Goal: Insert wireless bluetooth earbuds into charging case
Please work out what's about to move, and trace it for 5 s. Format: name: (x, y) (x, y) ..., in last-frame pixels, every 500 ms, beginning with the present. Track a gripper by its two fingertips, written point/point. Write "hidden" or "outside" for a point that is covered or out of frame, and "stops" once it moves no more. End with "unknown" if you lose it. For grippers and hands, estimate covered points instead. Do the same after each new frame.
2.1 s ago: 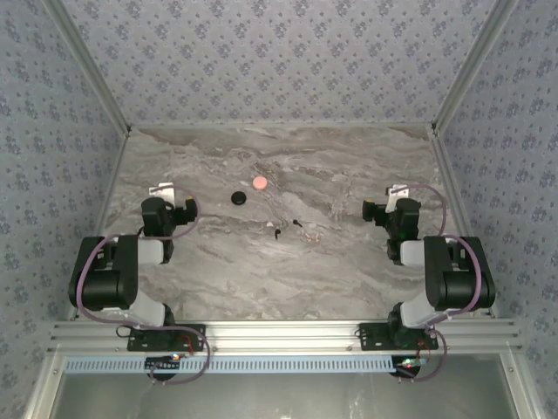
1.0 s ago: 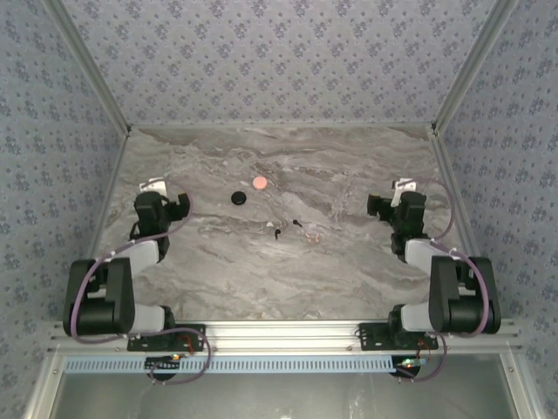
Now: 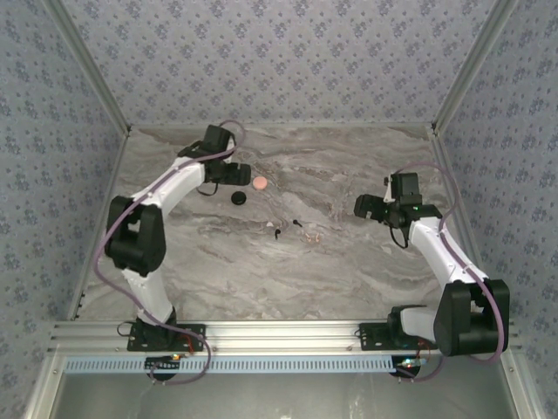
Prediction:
pink round charging case: (260, 182) (260, 182) (263, 184) (270, 189) (278, 193) (285, 197) stops
robot's left gripper: (219, 174)/(244, 176) (245, 171)/(267, 175) (250, 180)/(270, 183) (255, 181)/(268, 182) (271, 188)/(283, 190) (281, 196)/(295, 197) (276, 194)/(296, 196) (263, 190)/(273, 190) (268, 197)/(274, 196) (271, 196)/(276, 196) (272, 199)/(277, 199)
robot's right gripper: (360, 208)/(390, 214) (358, 215)/(387, 222) (356, 216)/(385, 223) (355, 216)/(385, 223) (351, 218)/(381, 225) (344, 220)/(374, 225) (328, 213)/(356, 217) (305, 201)/(319, 202) (299, 202)/(303, 203) (296, 203)/(298, 203) (294, 200)/(297, 200)

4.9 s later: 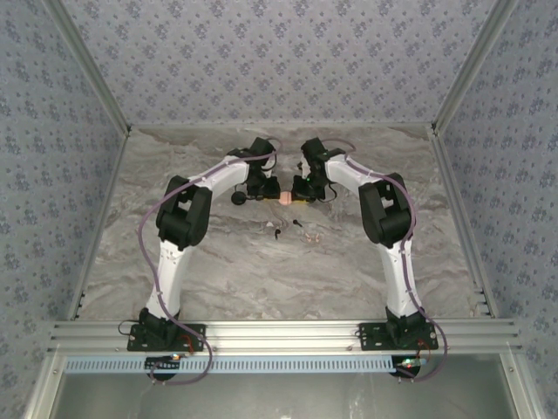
robot's left gripper: (273, 198)/(277, 198) (275, 209)/(280, 209) (273, 207)/(279, 207) (262, 193)/(272, 191) (270, 195)/(279, 192) (271, 201)/(279, 198) (275, 202)/(283, 199) (278, 203)/(286, 198) stops

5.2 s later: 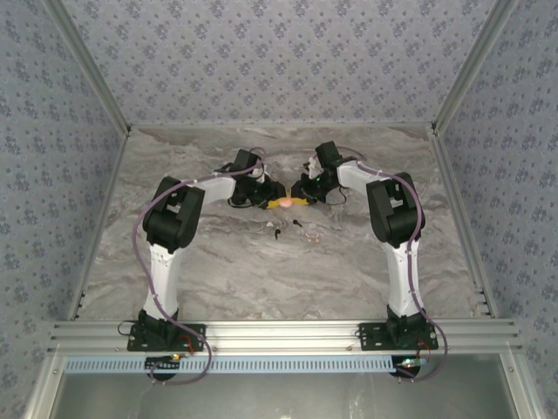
pink round charging case: (285, 201) (283, 196) (281, 190) (277, 162) (281, 158) (283, 160) (284, 161) stops
robot's left gripper: (282, 202)/(288, 197) (286, 201)/(290, 198) (279, 189)/(283, 187) (276, 160)/(279, 159) (280, 156)/(282, 156) (284, 158)/(285, 158) (285, 160)/(286, 160) (286, 162)/(289, 163) (286, 162)/(289, 163) (286, 164)/(288, 164) (290, 168)/(291, 169)
robot's right gripper: (291, 199)/(294, 201) (293, 200)/(297, 203) (307, 186)/(314, 189) (306, 167)/(312, 168) (294, 161)/(298, 161) (291, 156)/(294, 155) (290, 158)/(291, 158) (290, 156)/(291, 156) (290, 157)/(291, 157) (290, 157)/(292, 157) (287, 162)/(290, 161)

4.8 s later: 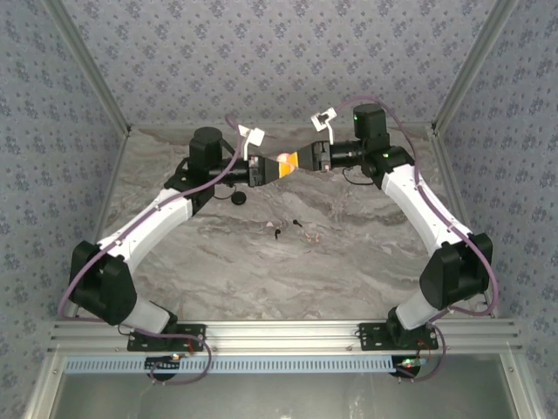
pink round charging case: (286, 163) (289, 164) (289, 162) (289, 161) (289, 164) (291, 173) (290, 174) (291, 174) (294, 177) (290, 178) (282, 178)
robot's left gripper: (287, 167)/(288, 168) (290, 168)/(292, 169) (288, 167)/(292, 169) (290, 166)/(292, 167) (289, 169)/(291, 171) (291, 175)/(293, 178) (292, 176)/(293, 179) (293, 177)/(294, 180) (295, 181)/(297, 184) (290, 183)/(291, 186) (282, 183)/(283, 185)
robot's right gripper: (289, 160)/(292, 159) (288, 161)/(290, 160) (289, 160)/(291, 159) (290, 159)/(291, 158) (296, 163)/(302, 160) (300, 175)/(309, 170) (296, 178)/(306, 173) (298, 174)/(308, 169) (304, 168)/(315, 165) (326, 190)/(339, 190) (319, 226)/(327, 226)

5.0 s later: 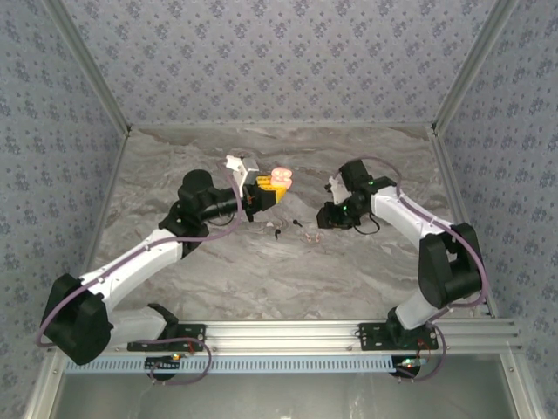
pink earbud: (317, 237) hidden hidden hidden (314, 224) stops
robot's right gripper: (319, 226)/(327, 226) (313, 245)/(317, 245) (314, 246)/(317, 246) (320, 238)/(323, 238) (321, 224)/(324, 224) (319, 219)/(322, 218) (314, 217)/(322, 217) stops

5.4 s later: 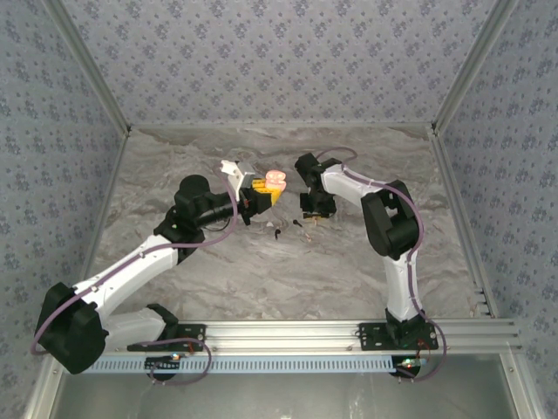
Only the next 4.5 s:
robot's right gripper: (310, 218)/(318, 218) (312, 218)/(317, 218) (314, 217)/(319, 217) (317, 208)/(322, 209) (318, 200)/(322, 200) (312, 185)/(317, 185) (300, 167)/(305, 167) (288, 162)/(293, 162) (279, 163)/(284, 162) (277, 164)/(282, 163)

